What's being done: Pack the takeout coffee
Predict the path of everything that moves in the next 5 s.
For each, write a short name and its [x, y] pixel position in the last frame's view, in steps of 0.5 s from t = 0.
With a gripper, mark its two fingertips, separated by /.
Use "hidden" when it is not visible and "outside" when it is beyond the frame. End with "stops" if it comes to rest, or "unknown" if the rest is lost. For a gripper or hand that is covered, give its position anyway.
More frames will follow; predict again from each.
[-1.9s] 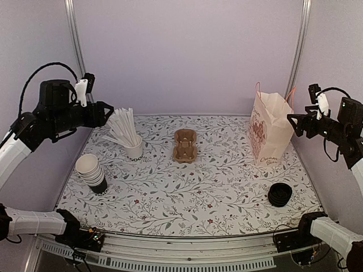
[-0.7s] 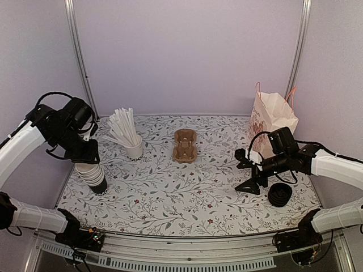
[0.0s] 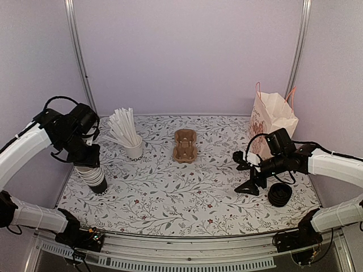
single black paper cup: [90, 170] [90, 170] [88, 167] [86, 161] [83, 152] [80, 146] [79, 133] [98, 109] [174, 148] [181, 178] [185, 188]
stack of paper cups: [92, 175] [92, 175] [91, 173] [90, 169] [89, 162] [87, 157] stops
robot's left gripper: [91, 165]/[99, 166] [95, 165]/[99, 166] [96, 166]/[97, 166] [90, 152]/[90, 152] [90, 138]/[90, 138] [86, 138]/[86, 138] [84, 127]/[84, 127] [98, 93]/[98, 93] [180, 145]/[180, 146] [193, 185]/[193, 185] [193, 189]/[193, 189]
robot's right gripper: [236, 190]/[238, 169] [236, 190]/[238, 169] [236, 190]/[238, 169] [236, 190]/[238, 169] [236, 190]/[238, 168] [236, 190]/[238, 169] [236, 190]/[239, 168] [237, 189]/[240, 168] [240, 181]/[245, 160] [242, 176]/[248, 155] [242, 177]/[248, 156]

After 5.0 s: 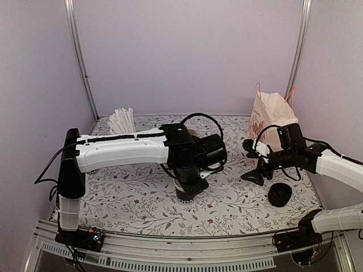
robot's left gripper: [193, 189]/[193, 189] [194, 187]/[197, 191] [196, 157]/[203, 169] [172, 135]/[182, 142] [179, 125]/[188, 129] [173, 132]/[181, 134] [175, 131]/[183, 133] stops
robot's right gripper: [242, 177]/[248, 156] [242, 178]/[247, 158] [245, 175]/[250, 156] [269, 188]/[272, 175] [284, 200]/[285, 186] [283, 202]/[284, 189] [281, 202]/[282, 190] [281, 203]/[281, 194] [280, 201]/[280, 195] [281, 199]/[281, 197] [281, 198]/[281, 196]

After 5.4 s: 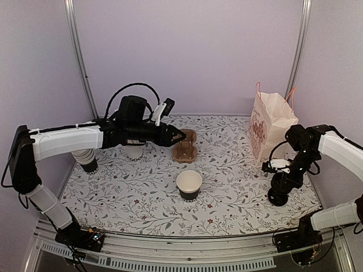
single black lid: [278, 196] [278, 196] [278, 196] [278, 196] [278, 196] [277, 196] [268, 172] [252, 144] [246, 134] [249, 132] [249, 133]
stack of black lids: [282, 183] [290, 180] stops
robot's left gripper: [177, 134]/[185, 136] [178, 134]/[186, 137] [179, 136]/[187, 139] [179, 135]/[187, 138] [180, 138]/[188, 141] [180, 138]/[188, 141] [179, 137]/[187, 141] [210, 119]/[222, 139] [225, 126]/[241, 158] [237, 121]/[252, 152] [238, 123]/[254, 151]
robot's right gripper: [282, 190]/[282, 189] [289, 185]/[289, 184] [289, 185]/[290, 183] [285, 194]/[287, 188] [281, 210]/[282, 202] [278, 206]/[278, 202] [271, 193]/[271, 191] [252, 148]/[251, 147] [253, 140]/[252, 140] [256, 138]/[255, 138] [256, 140]/[255, 139]

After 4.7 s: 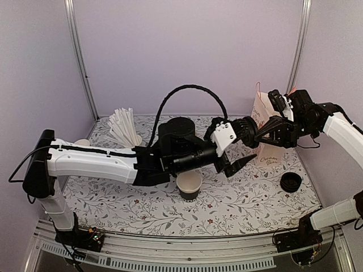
single black lid: [250, 132] [249, 133] [249, 134] [249, 135] [249, 135] [246, 138] [220, 140] [198, 166] [190, 177] stops
robot's left gripper: [239, 124]/[254, 154] [237, 121]/[254, 148] [241, 124]/[256, 148] [240, 126]/[254, 149] [239, 127]/[252, 148] [237, 130]/[248, 150] [210, 128]/[219, 147] [191, 160]/[197, 178] [184, 169]/[189, 186] stops
robot's right gripper: [256, 138]/[255, 138] [256, 140]/[255, 139] [257, 140]/[256, 140] [257, 141]/[255, 141] [256, 142]/[255, 141] [258, 145]/[252, 142] [257, 160]/[252, 151] [246, 175]/[244, 167] [244, 176]/[243, 168] stops

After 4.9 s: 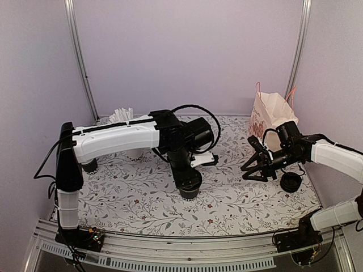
single black paper cup: [189, 185] [189, 185] [189, 185] [189, 185] [189, 185] [189, 185] [188, 184] [190, 184] [191, 184] [189, 183] [183, 201]
single black lid: [189, 178] [189, 178] [189, 178] [189, 178] [189, 178] [189, 178] [188, 177] [190, 177] [190, 179] [188, 182] [178, 210]
robot's left gripper: [183, 168]/[189, 188] [184, 163]/[191, 184] [172, 152]/[187, 166] [174, 160]/[190, 161] [176, 166]/[190, 165] [177, 176]/[187, 175] [180, 176]/[186, 175] [182, 174]/[187, 172] [186, 173]/[192, 173] [190, 162]/[199, 164] [190, 165]/[199, 167]
robot's right gripper: [243, 177]/[242, 170] [243, 178]/[242, 171] [232, 162]/[232, 156] [209, 159]/[210, 157] [203, 168]/[204, 167] [201, 173]/[201, 173] [200, 175]/[200, 176] [201, 175]/[201, 176] [205, 178]/[205, 179] stops

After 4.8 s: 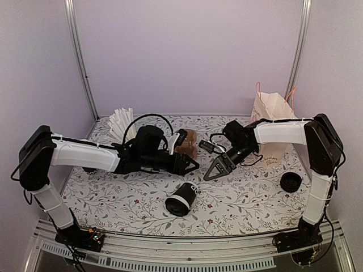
single black paper cup: [183, 198] [182, 207] [186, 213] [188, 214] [185, 211] [185, 208] [185, 206] [184, 206] [181, 208] stops
single black lid: [178, 206] [178, 217] [183, 224] [183, 223] [179, 221] [177, 216] [176, 212] [174, 211] [168, 212] [166, 211] [170, 210]
robot's left gripper: [190, 165]/[199, 167] [174, 160]/[186, 164] [148, 188]/[159, 196] [156, 207]/[167, 218] [165, 211]/[176, 225] [167, 206]/[176, 218] [171, 200]/[180, 211] [166, 196]/[176, 207] [154, 195]/[164, 206] [151, 192]/[160, 204] [161, 195]/[171, 206]
robot's right gripper: [206, 180]/[205, 180] [206, 179]/[205, 176] [197, 217]/[186, 199] [201, 219]/[189, 200] [194, 215]/[184, 198] [192, 213]/[184, 196] [194, 210]/[186, 192] [196, 208]/[186, 189] [193, 213]/[184, 198] [191, 221]/[183, 205] [189, 225]/[182, 209]

